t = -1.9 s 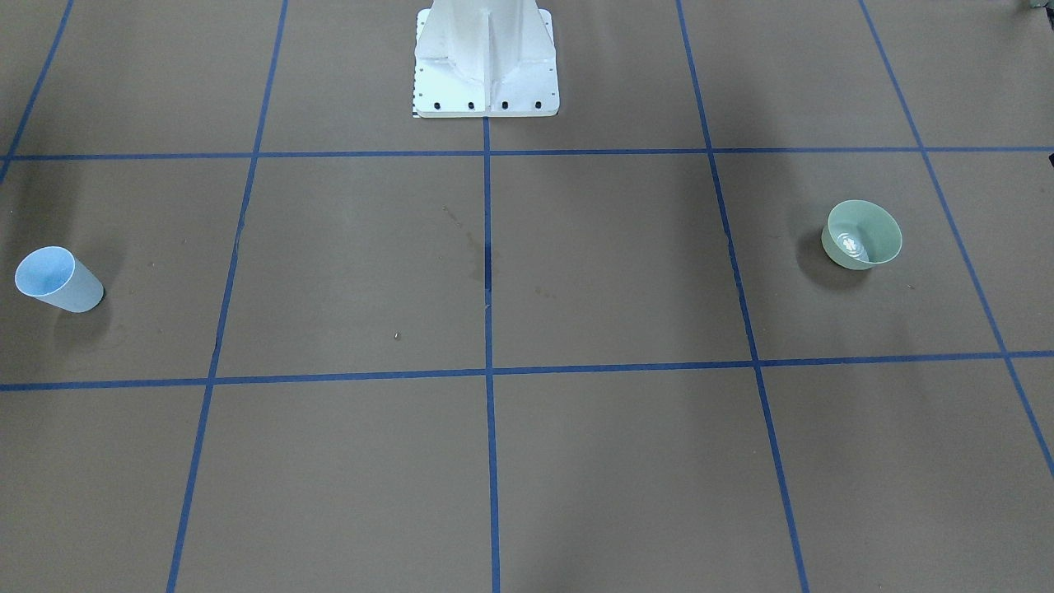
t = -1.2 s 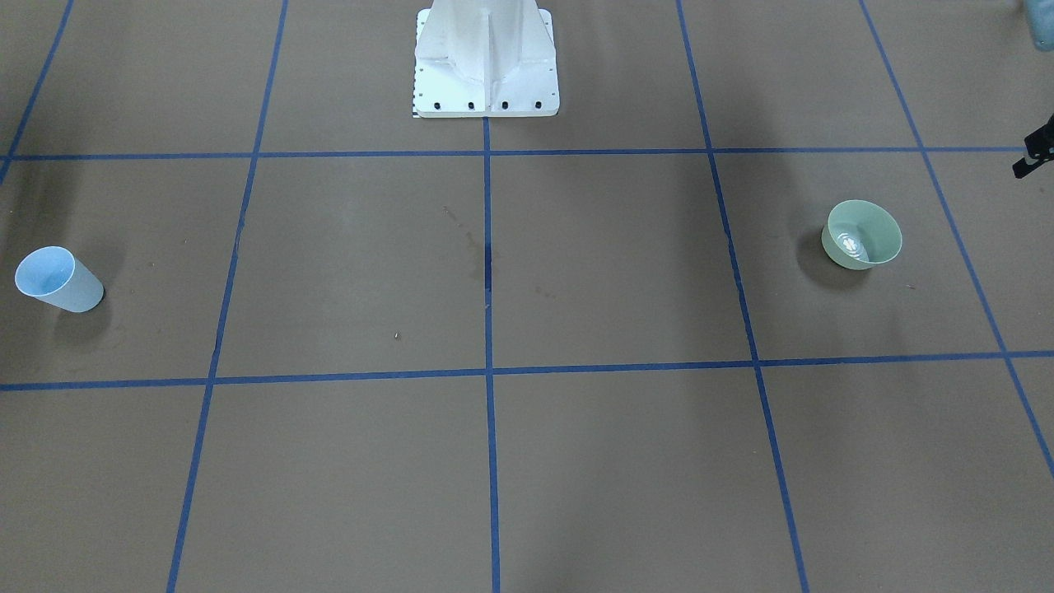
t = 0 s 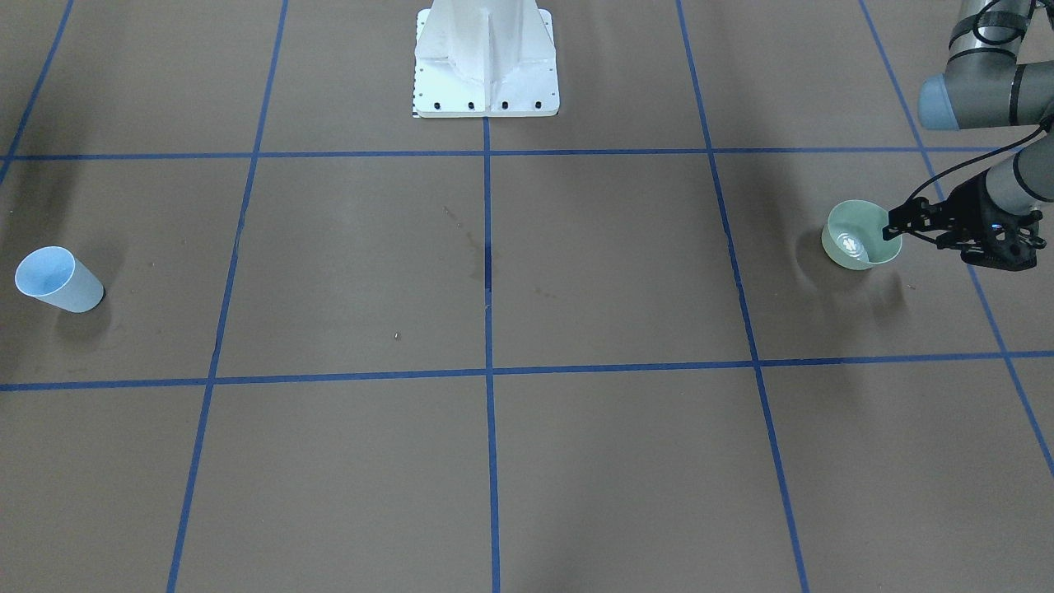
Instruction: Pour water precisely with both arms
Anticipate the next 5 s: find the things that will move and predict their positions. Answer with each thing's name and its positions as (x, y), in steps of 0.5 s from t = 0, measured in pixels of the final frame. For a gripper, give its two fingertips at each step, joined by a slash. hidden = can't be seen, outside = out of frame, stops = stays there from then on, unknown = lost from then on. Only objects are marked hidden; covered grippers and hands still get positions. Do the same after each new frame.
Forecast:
pale green bowl: (861, 234) (861, 234) (844, 240) (796, 244) (656, 240) (516, 236) (483, 241) (483, 248) stops
robot's left gripper: (935, 247)/(885, 238) (905, 252)/(868, 245) (865, 257)/(863, 256) (793, 261)/(791, 261) (591, 230)/(589, 230) (521, 238)/(519, 238) (517, 246)/(515, 246) (518, 249)/(515, 249) (534, 255)/(502, 253) (549, 258)/(499, 256) (553, 259)/(503, 257)

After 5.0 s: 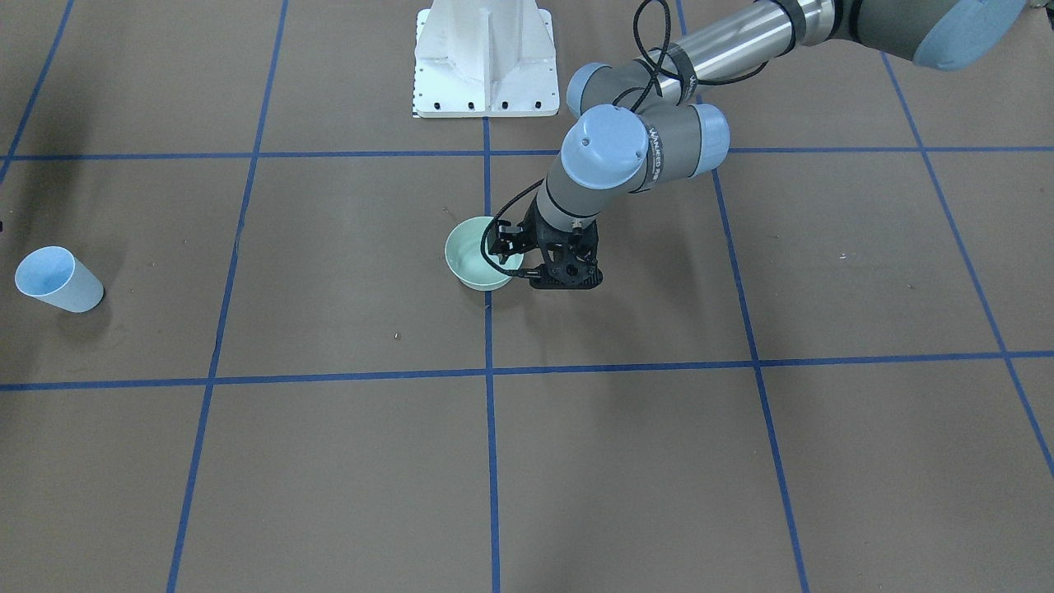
robot's left gripper: (553, 259)/(502, 257) (557, 263)/(506, 261) (561, 268)/(511, 267) (563, 269)/(512, 268) stops
robot's right gripper: outside (43, 232)/outside (38, 237)/outside (49, 235)/outside (68, 238)/(12, 275) (67, 243)/(11, 279) (78, 247)/(22, 282) (86, 251)/(31, 287) (90, 255)/(34, 289) (92, 261)/(36, 295) (93, 263)/(37, 298)

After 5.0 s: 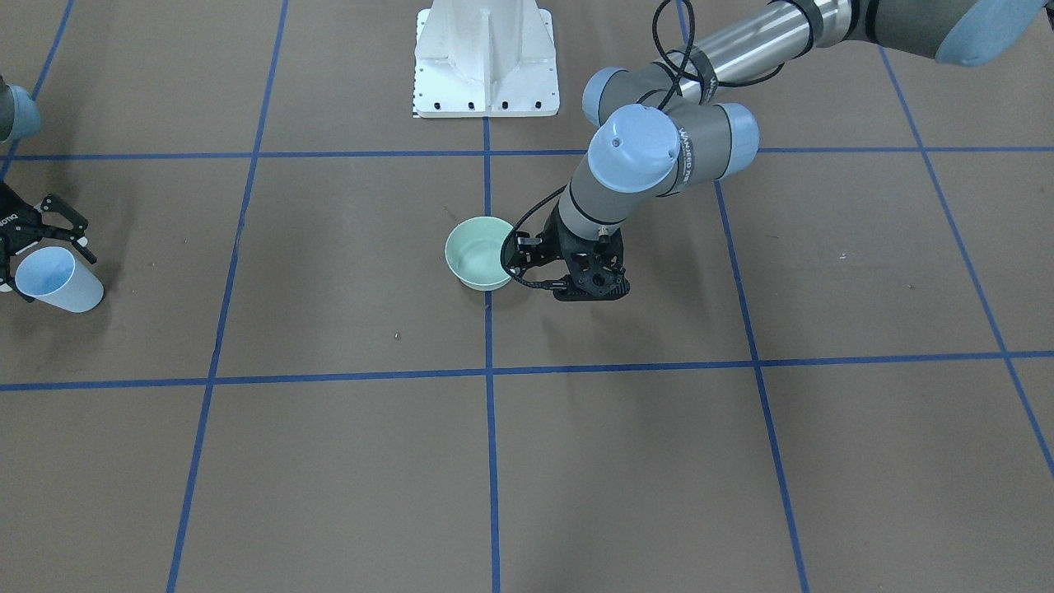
light blue cup: (59, 278) (59, 278) (62, 280) (91, 288) (126, 299) (161, 309) (259, 278) (376, 234) (428, 214) stops
robot's left gripper: (570, 272)/(519, 271) (570, 272)/(519, 271) (570, 272)/(519, 271) (571, 272)/(519, 271) (611, 281)/(557, 281) (714, 297)/(660, 292) (781, 305)/(728, 297) (811, 308)/(759, 299) (863, 312)/(810, 300) stops
robot's right gripper: (94, 263)/(37, 298) (94, 265)/(39, 299) (94, 270)/(47, 300) (99, 274)/(58, 301) (130, 292)/(88, 321) (209, 302)/(165, 331) (336, 256)/(296, 282) (422, 215)/(389, 237) (445, 212)/(414, 232) (444, 208)/(418, 228) (432, 204)/(408, 223)

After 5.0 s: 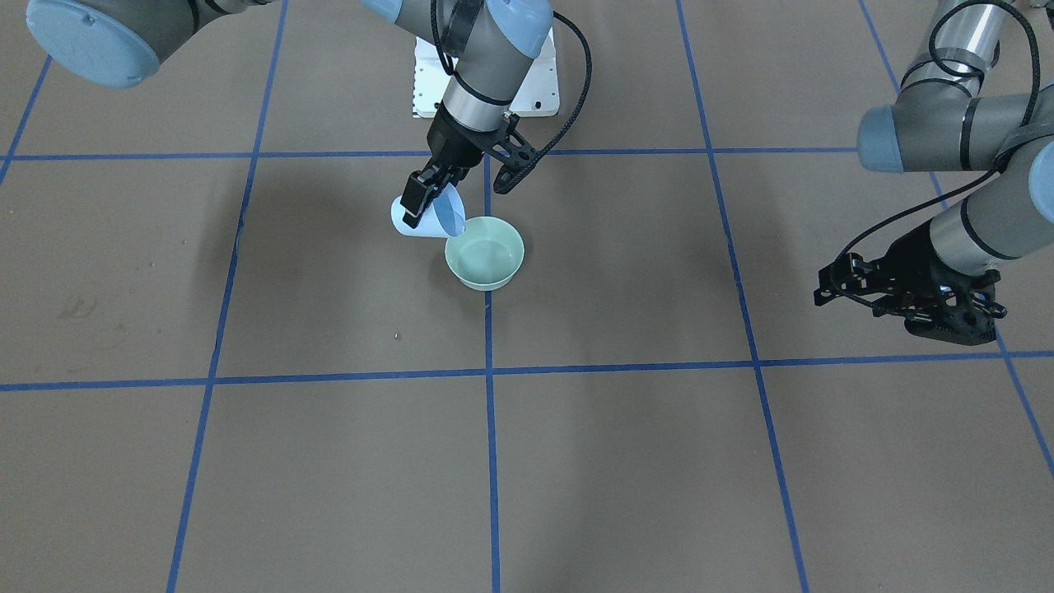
light blue cup: (428, 212) (430, 213) (431, 214) (432, 211) (433, 206) (410, 206) (383, 206) (291, 219) (182, 239) (88, 259) (51, 271)
robot's right gripper: (433, 204)/(409, 223) (432, 204)/(410, 222) (433, 206)/(413, 223) (436, 204)/(418, 221) (438, 199)/(418, 215) (443, 202)/(414, 215) (419, 201)/(380, 216) (315, 215)/(271, 233) (206, 241)/(162, 261) (103, 261)/(60, 280) (78, 262)/(36, 281)

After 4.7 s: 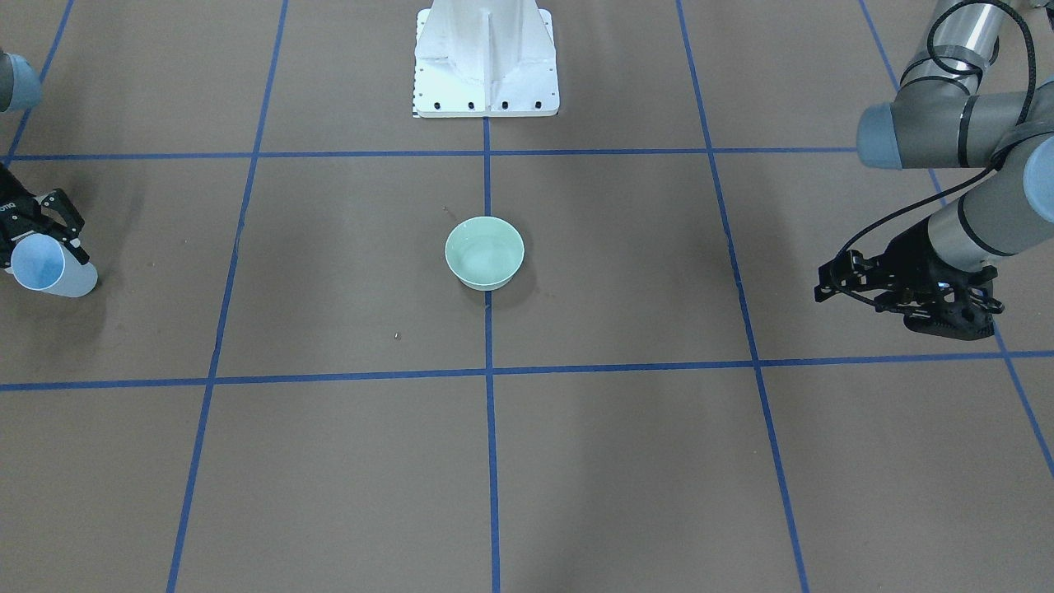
light blue cup: (53, 267) (49, 274) (47, 281) (53, 292) stops
robot's left gripper: (872, 307)/(817, 296) (873, 307)/(817, 296) (873, 307)/(818, 296) (874, 307)/(818, 296) (874, 307)/(818, 296) (873, 307)/(818, 296) (874, 307)/(818, 296) (874, 306)/(818, 295) (851, 299)/(795, 290) (706, 270)/(650, 266) (591, 229)/(535, 226)
robot's right gripper: (87, 263)/(44, 281) (77, 262)/(34, 281) (78, 277)/(34, 297) (90, 293)/(45, 314) (92, 298)/(47, 319) (93, 297)/(42, 319) (86, 282)/(25, 310) (65, 258)/(5, 285) (45, 232)/outside outside outside

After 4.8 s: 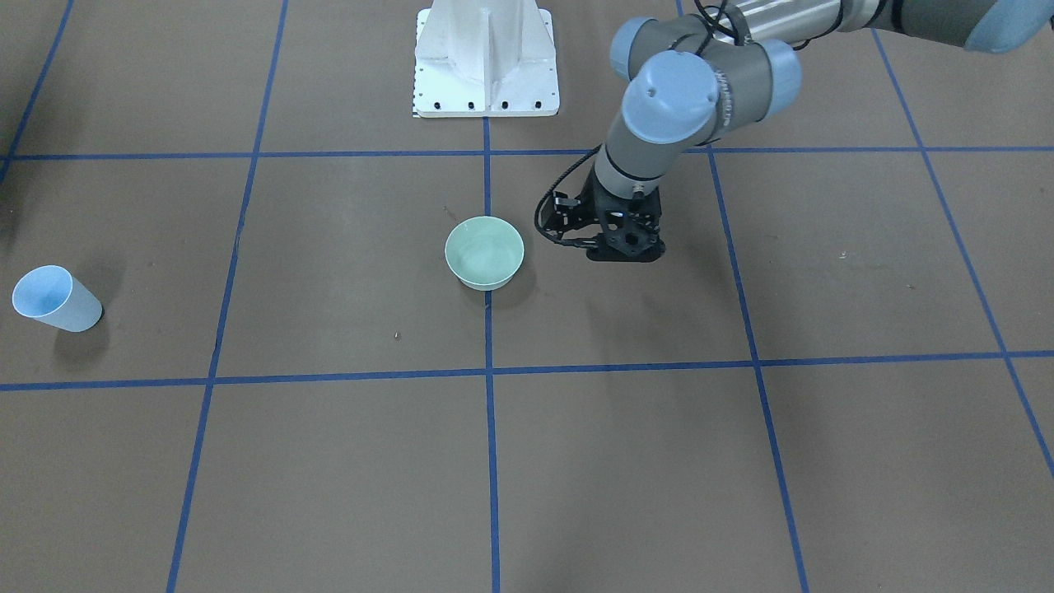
pale green bowl: (484, 252) (484, 252) (484, 253) (483, 253) (487, 256) (565, 254) (695, 249) (786, 257) (858, 273) (878, 279) (879, 283)
robot's left gripper: (618, 241)/(562, 239) (560, 229)/(505, 226) (547, 243)/(497, 241) (531, 255)/(501, 255) (517, 258)/(515, 257) (597, 255)/(595, 255) (784, 255)/(783, 255) (889, 277)/(887, 277) (910, 282)/(908, 282) (931, 283)/(906, 281) (1028, 267)/(967, 258)

